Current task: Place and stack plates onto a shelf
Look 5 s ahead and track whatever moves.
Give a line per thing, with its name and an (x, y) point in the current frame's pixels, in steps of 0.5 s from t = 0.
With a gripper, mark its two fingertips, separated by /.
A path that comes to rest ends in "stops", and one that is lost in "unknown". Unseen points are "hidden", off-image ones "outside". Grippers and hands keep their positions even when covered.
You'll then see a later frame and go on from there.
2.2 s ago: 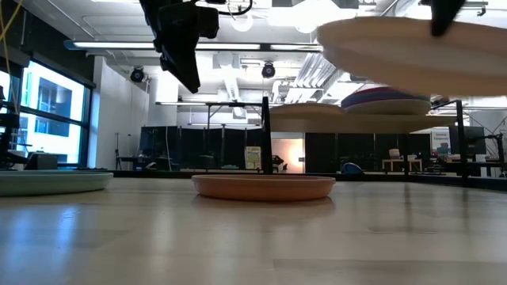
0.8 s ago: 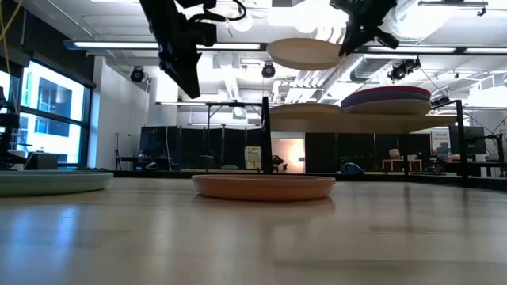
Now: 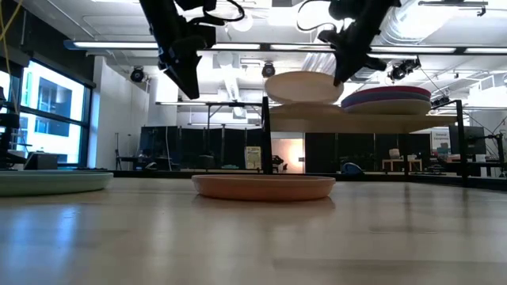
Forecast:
beige plate: (303, 88) (306, 92) (307, 95) (308, 99) (309, 104) stops
robot's left gripper: (194, 99)/(197, 99) (194, 99)/(197, 98) (194, 99)/(197, 98) (194, 99)/(197, 98) (194, 99)/(197, 98) (194, 99)/(197, 99) (193, 100)/(190, 100) (202, 96)/(202, 95) (154, 105)/(158, 103) (121, 124)/(120, 125) (88, 154)/(78, 155)
robot's right gripper: (335, 86)/(336, 86) (336, 88)/(336, 88) (336, 93)/(336, 93) (337, 94)/(337, 94) (328, 90)/(334, 92) (316, 78)/(320, 82) (313, 65)/(315, 70) (314, 57)/(316, 64) stops

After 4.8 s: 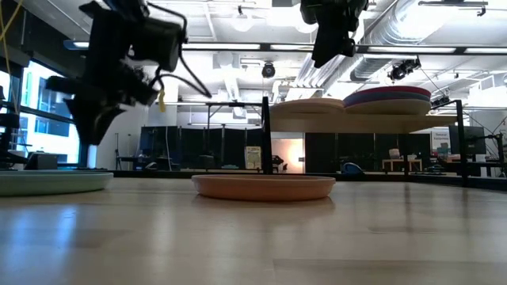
pale green plate: (32, 183) (32, 183) (32, 183) (32, 183) (32, 183) (31, 183) (35, 184) (49, 181) (117, 150) (211, 89) (273, 41)
robot's left gripper: (97, 144)/(89, 146) (90, 160)/(78, 162) (94, 166)/(82, 168) (101, 167)/(90, 169) (105, 169)/(93, 171) (101, 179)/(88, 181) (92, 183)/(86, 184) (101, 176)/(101, 176) (137, 139)/(137, 139) (197, 92)/(197, 92) (247, 42)/(247, 42)
robot's right gripper: (314, 61)/(316, 66) (314, 61)/(316, 67) (314, 62)/(316, 67) (314, 62)/(316, 67) (313, 62)/(315, 67) (313, 62)/(315, 67) (313, 62)/(315, 67) (313, 62)/(315, 67) (322, 67)/(325, 72) (330, 55)/(333, 59) (331, 44)/(335, 47)

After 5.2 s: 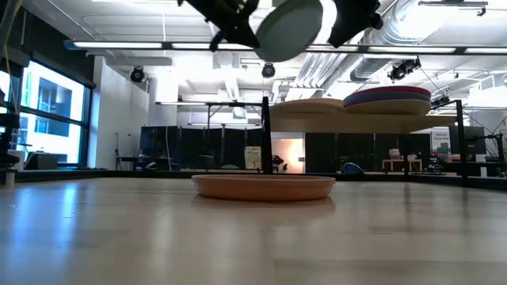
pale green plate: (288, 29) (289, 55) (288, 65) (284, 63) (281, 61) (278, 62) (276, 64) (274, 66) (273, 68) (273, 70) (280, 71)
robot's left gripper: (258, 45)/(258, 45) (264, 71)/(264, 71) (258, 79)/(258, 79) (259, 74)/(259, 74) (250, 68)/(250, 68) (244, 71)/(244, 71) (244, 71)/(244, 71) (243, 71)/(243, 71) (238, 74)/(238, 74) (238, 73)/(239, 73) (240, 72)/(243, 70)
robot's right gripper: (331, 45)/(334, 47) (330, 47)/(335, 49) (316, 36)/(321, 39) (324, 17)/(328, 20) (311, 24)/(314, 26) (305, 35)/(307, 37) (297, 29)/(299, 31) (302, 36)/(308, 42) (298, 49)/(305, 55) (304, 57)/(305, 57) (307, 59)/(307, 60)

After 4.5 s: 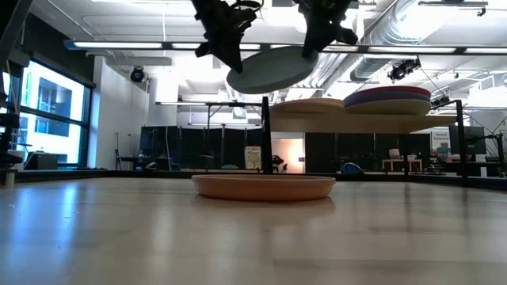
pale green plate: (273, 70) (280, 71) (288, 72) (295, 75) (299, 85) (303, 94) (302, 95) (304, 98) stops
robot's left gripper: (238, 73)/(239, 73) (240, 72)/(243, 70) (247, 69)/(253, 64) (247, 61)/(252, 55) (245, 52)/(250, 46) (244, 52)/(249, 47) (243, 53)/(249, 48) (243, 53)/(249, 48) (243, 53)/(248, 48) (230, 66)/(235, 61) (199, 80)/(202, 76)
robot's right gripper: (304, 57)/(305, 57) (307, 59)/(307, 60) (312, 63)/(312, 63) (323, 67)/(323, 67) (334, 71)/(334, 71) (328, 91)/(328, 91) (325, 94)/(325, 94) (322, 92)/(328, 95) (327, 91)/(332, 94) (335, 77)/(340, 82) (343, 57)/(346, 64)

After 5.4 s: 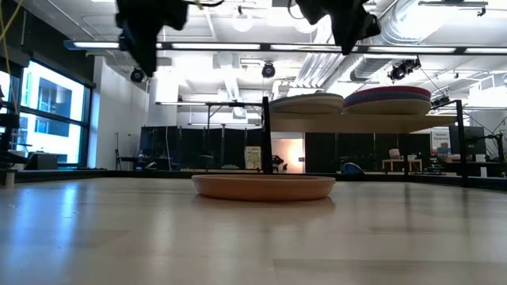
orange plate: (263, 187) (263, 187) (263, 187) (263, 187) (261, 187) (258, 187) (259, 186) (262, 185) (269, 165) (280, 127) (290, 106)
robot's left gripper: (154, 77)/(156, 73) (122, 82)/(124, 77) (118, 78)/(120, 73) (115, 76)/(117, 71) (115, 76)/(117, 71) (115, 76)/(117, 71) (115, 76)/(117, 71) (115, 76)/(116, 71) (115, 76)/(117, 71) (117, 76)/(118, 71) (127, 78)/(130, 73)
robot's right gripper: (341, 48)/(346, 55) (332, 43)/(338, 50) (322, 95)/(330, 97) (317, 153)/(326, 155) (323, 179)/(334, 180) (314, 179)/(325, 180) (315, 193)/(327, 193) (326, 194)/(328, 194) (330, 159)/(330, 159) (324, 103)/(324, 103) (324, 53)/(324, 53)

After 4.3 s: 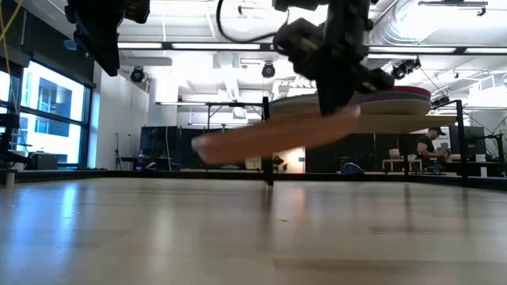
orange plate: (276, 135) (286, 114) (297, 93) (307, 72) (305, 75) (303, 78) (301, 85) (302, 93) (303, 95) (300, 94) (295, 94)
robot's left gripper: (115, 76)/(117, 71) (120, 77)/(122, 73) (146, 75)/(150, 70) (154, 79)/(159, 74) stops
robot's right gripper: (328, 125)/(328, 125) (322, 67)/(322, 67) (329, 58)/(329, 58) (340, 74)/(340, 74) (324, 73)/(324, 73) (334, 81)/(334, 81) (334, 85)/(334, 85) (333, 92)/(333, 92) (334, 92)/(336, 93) (325, 83)/(330, 87) (325, 79)/(330, 83)

